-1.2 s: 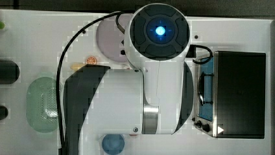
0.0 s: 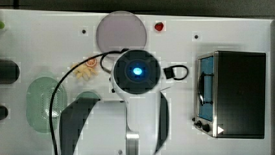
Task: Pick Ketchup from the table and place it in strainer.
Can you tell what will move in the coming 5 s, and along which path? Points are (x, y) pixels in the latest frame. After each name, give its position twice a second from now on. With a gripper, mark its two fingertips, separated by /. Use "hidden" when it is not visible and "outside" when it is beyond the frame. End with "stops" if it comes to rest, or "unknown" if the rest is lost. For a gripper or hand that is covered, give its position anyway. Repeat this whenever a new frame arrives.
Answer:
red ketchup bottle: hidden hidden hidden (129, 86) (129, 85) (129, 84) (125, 80) (92, 78) (56, 93) (39, 105) (48, 104)
gripper: (146, 96)/(121, 84) (144, 96)/(121, 95) (145, 92)/(124, 93) (142, 95)/(124, 97) (141, 96)/(124, 98) (140, 94)/(127, 96) (137, 93)/(123, 95) (101, 89)/(82, 90) (47, 113)/(29, 115) (39, 116)/(21, 116) (52, 116)/(31, 114)

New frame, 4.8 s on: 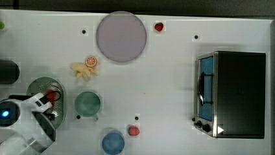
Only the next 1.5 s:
gripper: (48, 117)/(27, 116) (53, 112)/(32, 109) (63, 93)/(39, 87) (126, 89)/(106, 72)

